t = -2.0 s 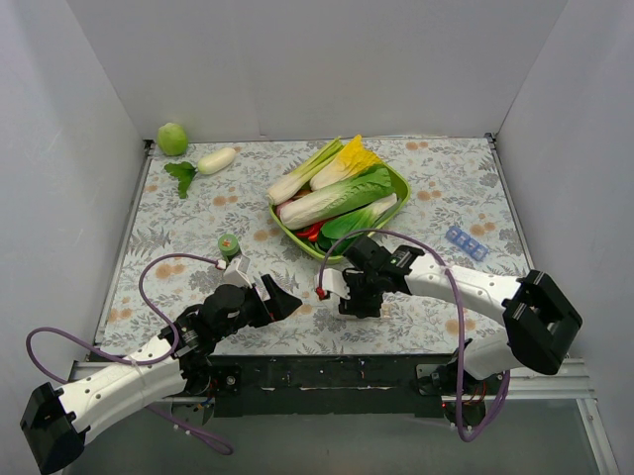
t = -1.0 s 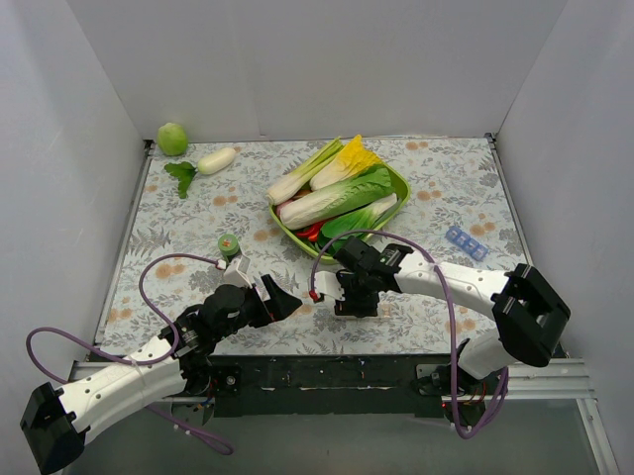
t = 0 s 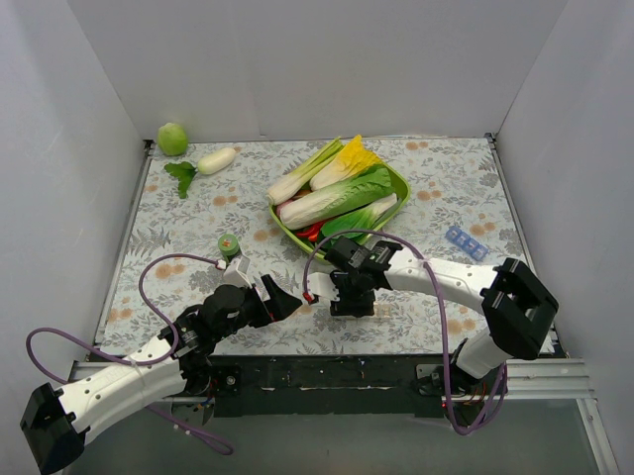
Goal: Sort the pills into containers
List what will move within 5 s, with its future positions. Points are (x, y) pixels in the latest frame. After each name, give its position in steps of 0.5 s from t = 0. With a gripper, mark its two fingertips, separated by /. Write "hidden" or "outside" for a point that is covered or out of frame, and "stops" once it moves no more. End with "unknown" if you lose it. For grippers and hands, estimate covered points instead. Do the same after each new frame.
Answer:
robot's left gripper: (277, 307)/(300, 300) (276, 308)/(300, 301) (276, 308)/(300, 301) (276, 308)/(300, 301) (276, 308)/(300, 301) (275, 302)/(299, 296) (241, 281)/(270, 268) (235, 294)/(266, 285) (241, 298)/(265, 290) (247, 297)/(261, 291) (271, 288)/(283, 284)
robot's right gripper: (357, 315)/(354, 296) (357, 314)/(354, 296) (359, 315)/(355, 297) (359, 314)/(355, 296) (359, 315)/(355, 296) (361, 312)/(358, 293) (353, 309)/(354, 287) (347, 296)/(352, 272) (347, 297)/(352, 273) (346, 297)/(351, 273) (346, 302)/(349, 279)

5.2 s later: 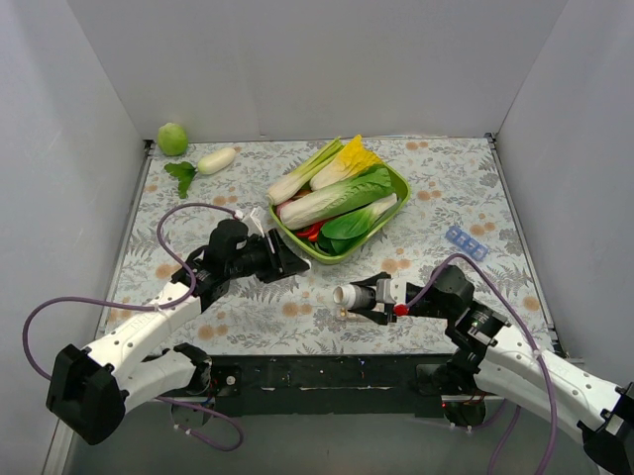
white pill bottle: (358, 297) (356, 285) (355, 279) (357, 282) (356, 287) (350, 285) (353, 275) (359, 263) (361, 261) (361, 264) (355, 286)
white bottle cap: (305, 264) (327, 265) (336, 273) (340, 275) (339, 280) (336, 275) (338, 268) (342, 258) (344, 256) (345, 259) (340, 279)
robot's left gripper: (299, 270)/(308, 266) (322, 268)/(326, 265) (331, 275)/(335, 271) (336, 276)/(342, 273) (336, 287)/(340, 289) (335, 289)/(338, 302) (314, 262)/(328, 275) (319, 253)/(340, 241) (334, 253)/(349, 242) (340, 254)/(349, 249) (341, 273)/(347, 279)
robot's right gripper: (347, 307)/(349, 284) (344, 293)/(348, 271) (343, 288)/(348, 266) (346, 290)/(351, 269) (344, 306)/(347, 287) (340, 299)/(339, 283) (343, 289)/(345, 268) (350, 272)/(356, 250) (350, 270)/(356, 248) (350, 271)/(356, 249) (346, 296)/(349, 275)

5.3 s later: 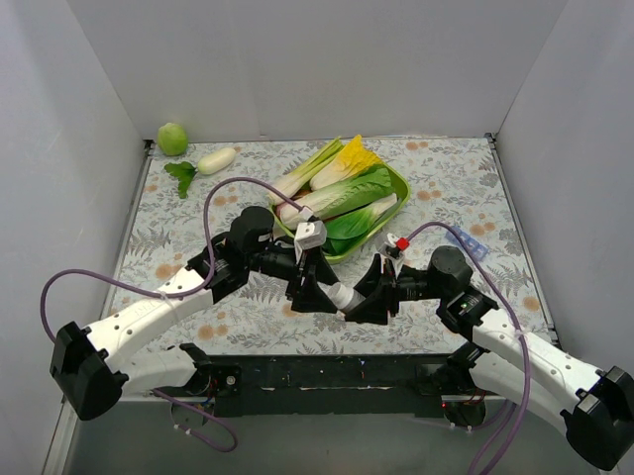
white pill bottle: (351, 300) (353, 287) (361, 262) (363, 262) (364, 262) (364, 282) (360, 299) (359, 292) (372, 259) (375, 251) (376, 251)
white bottle cap: (337, 293) (339, 280) (346, 257) (348, 258) (349, 258) (349, 278) (346, 293) (345, 286) (359, 255) (362, 248) (363, 248)
robot's left gripper: (340, 285)/(338, 309) (307, 246)/(318, 263) (314, 266)/(328, 249) (332, 270)/(348, 250) (340, 264)/(351, 250) (347, 269)/(354, 266) (343, 291)/(343, 317) (325, 266)/(336, 283) (336, 250)/(348, 236) (349, 249)/(364, 230) (355, 254)/(367, 242)
robot's right gripper: (344, 314)/(342, 298) (345, 299)/(346, 279) (354, 271)/(359, 250) (355, 273)/(361, 251) (355, 273)/(360, 252) (353, 283)/(357, 262) (351, 321)/(348, 305) (352, 305)/(351, 285) (368, 262)/(374, 239) stops

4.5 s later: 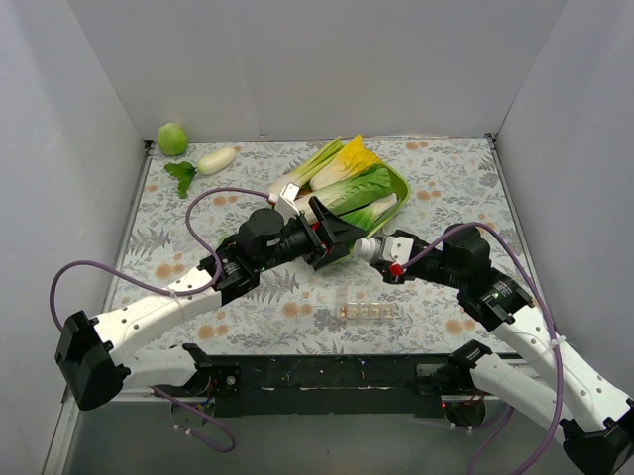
white pill bottle: (375, 251) (376, 251) (373, 273) (359, 297) (364, 274) (368, 261) (369, 259) (370, 266) (361, 292) (364, 278) (364, 268)
white bottle cap: (362, 248) (364, 248) (359, 270) (345, 292) (349, 270) (352, 259) (354, 257) (355, 263) (347, 285) (349, 273) (348, 266)
robot's left gripper: (349, 250)/(365, 231) (355, 254)/(367, 243) (353, 269)/(361, 273) (321, 288)/(329, 320) (310, 272)/(322, 276) (343, 257)/(358, 241) (342, 264)/(359, 248) (353, 261)/(360, 258) (343, 278)/(350, 307) (325, 262)/(345, 268) (339, 257)/(356, 246)
robot's right gripper: (370, 261)/(376, 238) (369, 262)/(375, 239) (363, 284)/(367, 262) (355, 312)/(354, 298) (357, 279)/(360, 257) (363, 272)/(366, 249) (363, 270)/(366, 247) (360, 274)/(365, 251) (354, 306)/(353, 292) (357, 287)/(358, 266) (357, 281)/(359, 257)

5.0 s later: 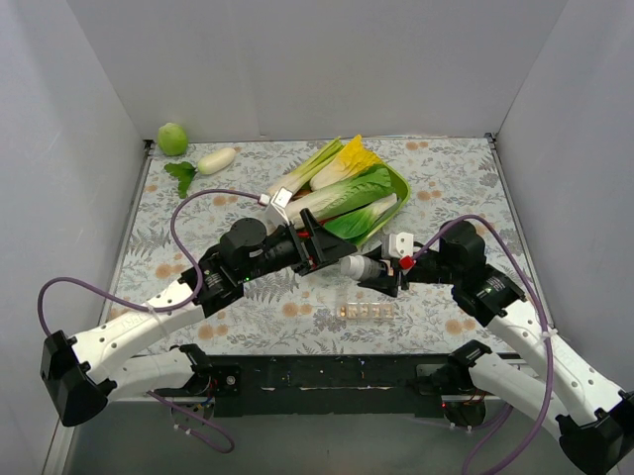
white pill bottle: (364, 268) (366, 269) (362, 278) (358, 287) (358, 290) (360, 290) (356, 294) (290, 289) (259, 298) (252, 299) (248, 300)
white bottle cap: (348, 266) (350, 267) (347, 274) (344, 282) (344, 283) (346, 284) (343, 287) hidden hidden hidden hidden
robot's left gripper: (338, 257)/(356, 246) (345, 264)/(359, 255) (349, 267)/(357, 265) (339, 274)/(350, 299) (340, 274)/(353, 290) (346, 282)/(352, 289) (339, 283)/(346, 288) (276, 284)/(288, 283) (245, 296)/(257, 291) (239, 296)/(251, 290) (236, 296)/(248, 290)
robot's right gripper: (357, 281)/(359, 258) (356, 279)/(358, 256) (356, 280)/(358, 257) (350, 305)/(349, 287) (350, 303)/(349, 286) (350, 303)/(349, 285) (351, 310)/(349, 282) (367, 296)/(376, 260) (387, 285)/(400, 252) (386, 290)/(397, 258) (384, 296)/(394, 264)

